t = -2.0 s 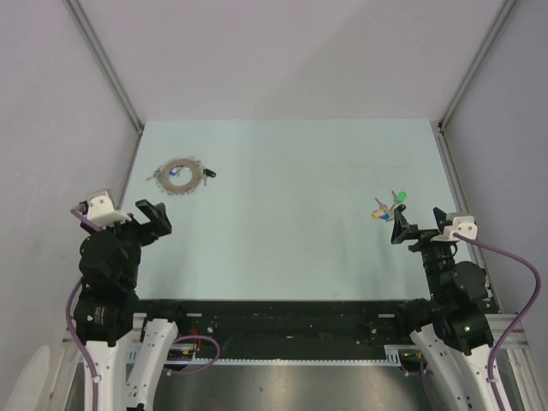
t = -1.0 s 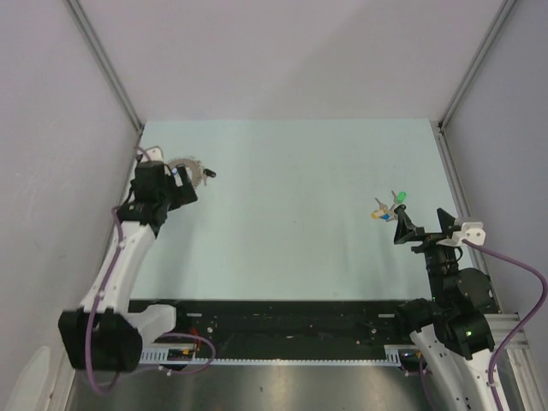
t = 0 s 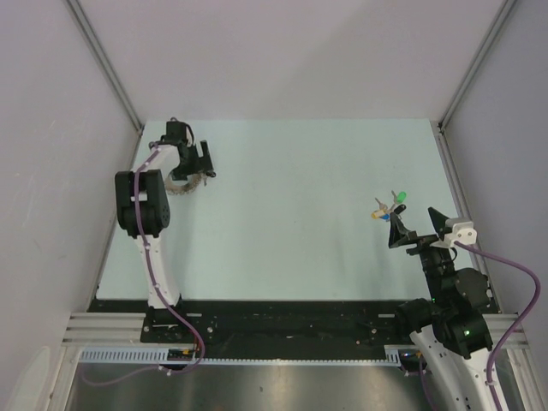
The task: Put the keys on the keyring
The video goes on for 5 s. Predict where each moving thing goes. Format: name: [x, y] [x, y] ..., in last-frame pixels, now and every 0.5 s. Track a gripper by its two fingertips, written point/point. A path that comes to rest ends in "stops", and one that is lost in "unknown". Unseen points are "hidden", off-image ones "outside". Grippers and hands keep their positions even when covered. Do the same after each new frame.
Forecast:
large metal keyring disc with small rings: [180, 176] [204, 196] [246, 226] [255, 233] [255, 233] [255, 233] [256, 233] [258, 234] [261, 239] [260, 248] [263, 249]
robot's left gripper: [188, 178]/[212, 172] [219, 198]/[242, 192] [267, 230]/[291, 231] [253, 224]/[278, 230] [270, 231]/[281, 240] [276, 238]/[280, 242] [279, 239]/[279, 239] [282, 239]/[282, 239] [278, 243]/[278, 243] [279, 260]/[281, 262] [265, 232]/[284, 248]
robot's right gripper: [393, 212]/[429, 207] [392, 212]/[428, 207] [389, 205]/[424, 202] [368, 206]/[398, 206] [356, 213]/[384, 212] [354, 218]/[382, 217] [350, 220]/[377, 219] [325, 237]/[347, 228] [310, 236]/[326, 220] [319, 240]/[338, 224] [315, 248]/[333, 234]

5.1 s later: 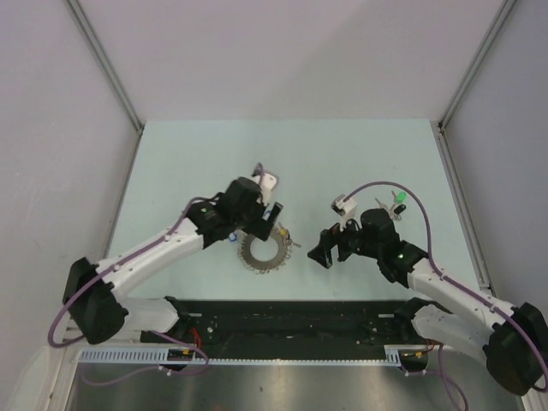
robot's left gripper: [247, 213]/[271, 227] [212, 202]/[241, 211] [206, 201]/[236, 209] [207, 203]/[237, 211] [208, 204]/[237, 212] [208, 204]/[237, 212] [208, 204]/[238, 213] [214, 203]/[243, 214] [229, 211]/[256, 223] [283, 240]/[298, 249] [286, 251]/[291, 254]
robot's right gripper: [309, 254]/[325, 239] [293, 259]/[307, 243] [289, 257]/[297, 246] [290, 254]/[296, 246] [290, 254]/[295, 246] [285, 253]/[289, 246] [289, 249]/[289, 249] [288, 244]/[289, 241] [291, 240]/[301, 234] [334, 209]/[360, 209] [354, 211]/[381, 213]

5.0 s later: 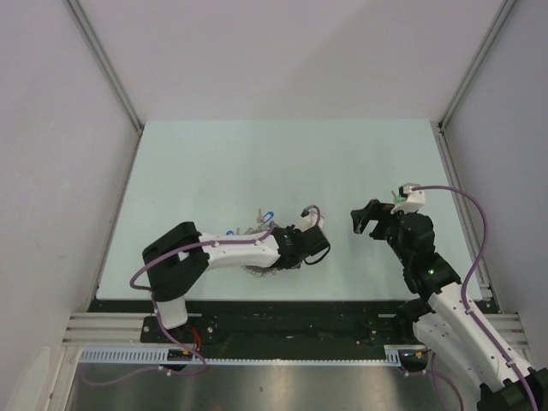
robot's left gripper: [286, 251]/[291, 254] [286, 251]/[289, 253] [286, 250]/[289, 251] [286, 248]/[288, 249] [286, 247]/[286, 247] [280, 234]/[280, 234] [284, 238]/[284, 238] [286, 241]/[286, 241] stops
robot's right gripper: [354, 211]/[381, 213] [355, 213]/[382, 215] [353, 215]/[380, 216] [351, 217]/[377, 218] [345, 220]/[370, 218] [326, 228]/[347, 218] [304, 242]/[315, 226] [297, 247]/[300, 232] [293, 247]/[294, 233] [290, 243]/[291, 234] [290, 243]/[290, 240]

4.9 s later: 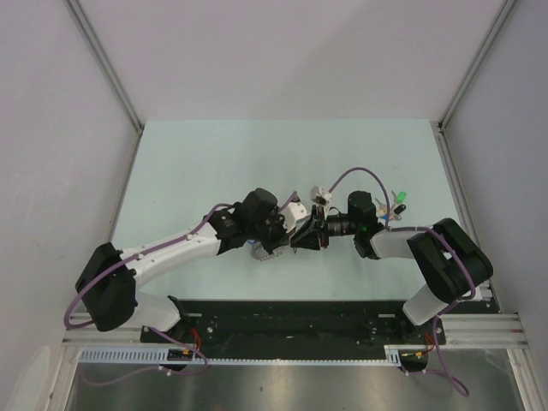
large metal keyring disc with small rings: [271, 245] [271, 245] [272, 247] [282, 249] [286, 235] [287, 239] [282, 242] [284, 242] [284, 240] [278, 223] [277, 224]
robot's left gripper: [288, 242]/[288, 242] [288, 241]/[288, 241] [285, 238]/[285, 238] [260, 198]/[274, 215] [267, 194]/[277, 219] [278, 207]/[280, 220] [283, 218]/[284, 225] [285, 225]/[285, 225] [282, 219]/[282, 219] [275, 206]/[275, 206] [273, 205]/[273, 205]
robot's right gripper: [290, 243]/[290, 239] [290, 242]/[290, 241] [288, 239]/[288, 239] [288, 232]/[288, 232] [290, 212]/[290, 212] [289, 219]/[289, 219] [286, 222]/[286, 222] [286, 222]/[286, 222] [294, 217]/[306, 192] [338, 192]/[364, 190] [382, 205]/[400, 211]

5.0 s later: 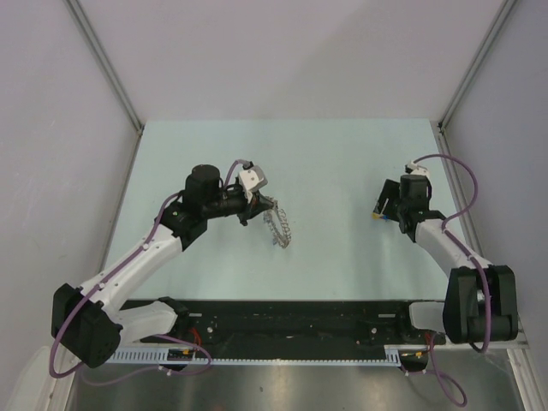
large metal keyring disc with small rings: [277, 223] [276, 224] [275, 225] [275, 225] [274, 225] [266, 223] [256, 232] stops
key with yellow tag: [378, 210] [378, 210] [378, 210] [375, 207] [363, 211] [312, 257] [305, 258] stops
robot's left gripper: [273, 205]/[273, 205] [272, 206]/[272, 206] [272, 207]/[272, 207] [271, 207]/[271, 207] [270, 207]/[270, 207] [262, 204]/[262, 204] [251, 213]/[251, 213] stops
robot's right gripper: [378, 205]/[398, 211] [385, 204]/[394, 207] [383, 208]/[388, 210] [385, 208]/[385, 208] [367, 206]/[367, 206] [319, 248]/[319, 248] [309, 252]/[309, 252] [305, 241]/[311, 236] [309, 249]/[312, 246] [306, 248]/[309, 246] [306, 249]/[308, 247]

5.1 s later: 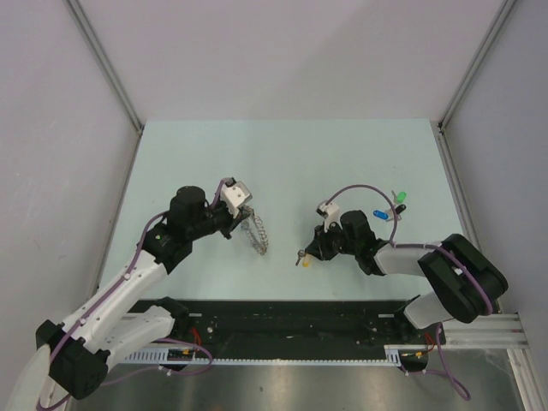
large metal keyring disc with small rings: [255, 231] [256, 231] [256, 231] [268, 240] [280, 238] [283, 250] stops
key with yellow tag: [304, 259] [304, 259] [304, 259] [305, 234] [302, 237] [301, 241] stops
robot's left gripper: [249, 213]/[249, 213] [249, 213]/[249, 213] [250, 213]/[250, 213] [264, 222]/[264, 222] [279, 224]/[279, 224] [283, 232]/[283, 232] stops
robot's right gripper: [306, 249]/[308, 247] [308, 251]/[308, 250] [309, 250]/[309, 250] [306, 224]/[306, 224] [303, 226]/[303, 226] [298, 231]/[298, 231] stops

